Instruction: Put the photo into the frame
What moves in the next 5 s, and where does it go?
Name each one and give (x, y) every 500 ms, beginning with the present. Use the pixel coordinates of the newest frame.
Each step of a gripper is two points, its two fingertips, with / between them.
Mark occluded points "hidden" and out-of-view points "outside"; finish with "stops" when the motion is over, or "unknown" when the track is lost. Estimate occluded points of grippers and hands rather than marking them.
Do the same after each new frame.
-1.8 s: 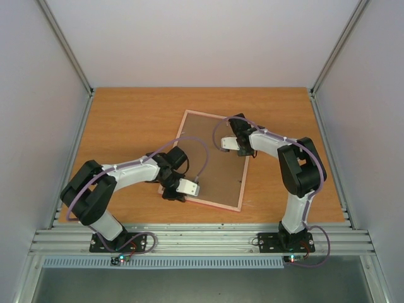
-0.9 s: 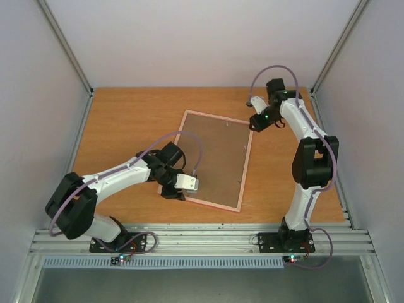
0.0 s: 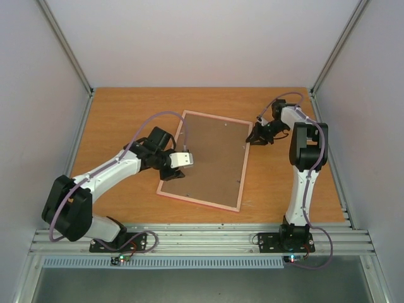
pink picture frame with photo: (209, 157) (185, 166) (178, 168) (177, 168) (177, 168) (177, 168) (176, 168) (176, 168) (175, 170) (177, 165) (179, 156)
robot's left gripper: (184, 167)/(185, 178) (195, 157)/(195, 164) (210, 152)/(210, 157) (213, 154)/(213, 157) (214, 154)/(214, 155) (215, 153)/(215, 153) (201, 136)/(203, 139) (170, 123)/(175, 128) (166, 132)/(172, 136) (164, 130)/(171, 135) (157, 123)/(171, 131)
robot's right gripper: (247, 142)/(249, 143) (223, 148)/(224, 148) (220, 150)/(220, 150) (219, 149)/(220, 150) (219, 149)/(219, 149) (219, 149)/(219, 149) (218, 146)/(222, 147) (209, 124)/(214, 117) (206, 134)/(209, 127) (208, 131)/(209, 128) (235, 141)/(237, 139)

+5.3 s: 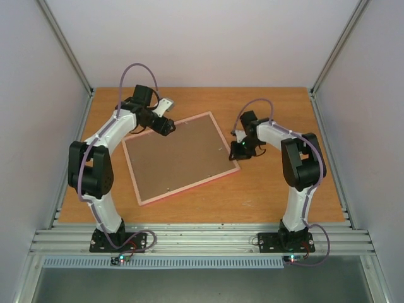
pink picture frame with photo: (178, 154) (167, 158) (165, 159) stops
robot's left gripper: (164, 122)/(176, 130) (180, 147)/(186, 153) (196, 153)/(199, 157) (203, 158)/(205, 160) (207, 162)/(208, 164) (210, 171)/(211, 173) (204, 162)/(205, 165) (209, 163)/(210, 166) (210, 164)/(211, 167) stops
robot's right gripper: (230, 160)/(234, 159) (215, 168)/(219, 167) (217, 158)/(220, 157) (218, 162)/(219, 162) (217, 164)/(219, 164) (217, 164)/(218, 164) (217, 165)/(219, 165) (216, 167)/(218, 167) (212, 131)/(218, 130) (205, 122)/(212, 119) (197, 122)/(202, 120)

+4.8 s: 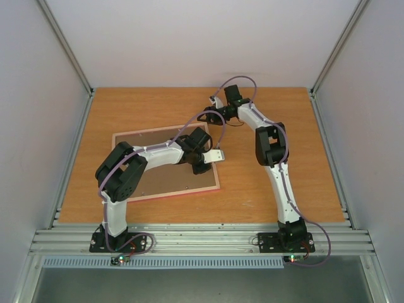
pink picture frame with photo: (163, 160) (162, 162) (162, 163) (163, 165) (170, 165) (175, 163) (176, 163) (176, 163) (179, 163) (179, 162) (180, 159)
robot's left gripper: (211, 167)/(211, 169) (210, 165)/(211, 167) (210, 163)/(210, 165) (193, 157)/(194, 161) (175, 160)/(178, 170) (169, 182)/(170, 196) (180, 196)/(178, 205) (183, 198)/(183, 200) (185, 197)/(185, 199) (186, 195)/(186, 197) (186, 190)/(186, 194)
robot's right gripper: (198, 122)/(204, 120) (202, 125)/(204, 124) (204, 128)/(206, 127) (206, 130)/(207, 129) (222, 133)/(223, 133) (237, 138)/(240, 138) (241, 141)/(246, 142) (236, 153)/(242, 158) (226, 154)/(230, 161) (217, 153)/(220, 161) (217, 153)/(218, 155)

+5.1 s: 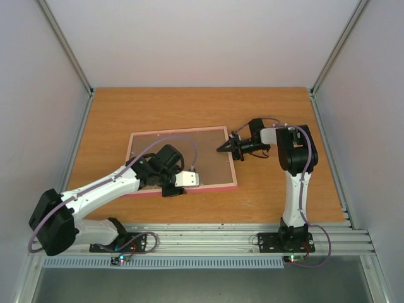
pink picture frame with photo: (181, 158) (203, 126) (220, 91) (199, 95) (207, 124) (203, 146) (203, 146) (203, 146) (202, 148) (195, 157) (196, 157)
robot's left gripper: (186, 183)/(186, 194) (165, 124)/(179, 145) (150, 114)/(170, 129) (130, 108)/(153, 118) (124, 108)/(147, 116) (127, 108)/(150, 117) (132, 117)/(153, 126) (138, 127)/(158, 134) (136, 140)/(156, 144) (141, 147)/(159, 146) (149, 152)/(160, 150)
robot's right gripper: (218, 152)/(219, 154) (238, 114)/(239, 114) (266, 79)/(268, 76) (236, 104)/(236, 99) (225, 145)/(224, 141) (226, 186)/(216, 168) (232, 167)/(229, 143) (238, 136)/(246, 125) (236, 137)/(243, 135) (231, 168)/(237, 168) (233, 162)/(239, 161)

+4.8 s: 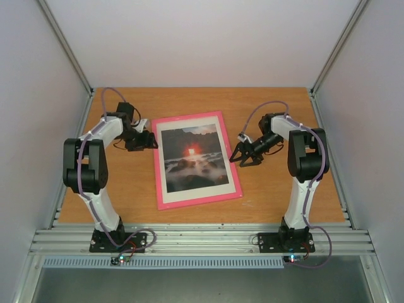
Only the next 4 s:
robot's left gripper: (146, 149)/(159, 147) (160, 156)/(168, 155) (163, 155)/(170, 154) (163, 155)/(170, 154) (164, 155)/(170, 154) (165, 154)/(171, 153) (150, 144)/(167, 145) (105, 103)/(125, 104) (94, 129)/(115, 125)
robot's right gripper: (233, 165)/(238, 163) (234, 166)/(239, 165) (236, 176)/(240, 176) (236, 182)/(240, 182) (236, 183)/(240, 182) (236, 183)/(240, 183) (241, 170)/(249, 167) (264, 126)/(275, 116) (278, 137)/(291, 135)

